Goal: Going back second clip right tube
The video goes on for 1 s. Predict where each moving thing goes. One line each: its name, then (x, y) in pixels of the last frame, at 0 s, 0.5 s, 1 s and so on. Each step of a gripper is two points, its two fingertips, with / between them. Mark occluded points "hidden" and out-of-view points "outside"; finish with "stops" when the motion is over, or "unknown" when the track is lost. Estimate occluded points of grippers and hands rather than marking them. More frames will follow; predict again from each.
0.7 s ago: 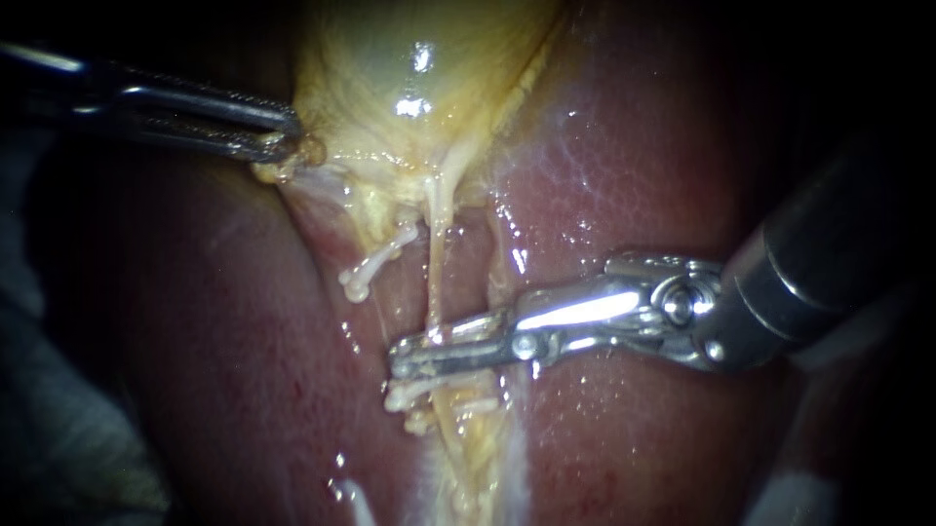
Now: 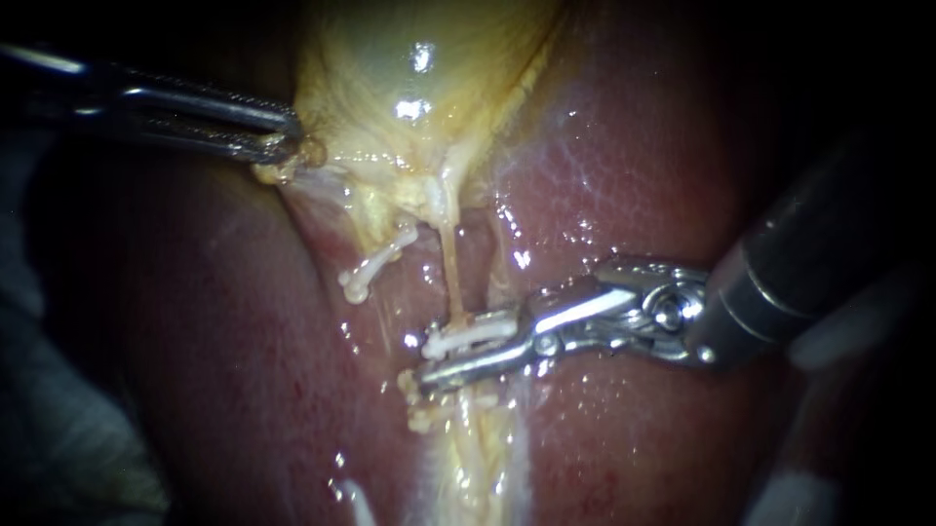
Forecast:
right gripper: (430, 330)/(420, 381) (500, 282)/(488, 357) (572, 253)/(567, 348)

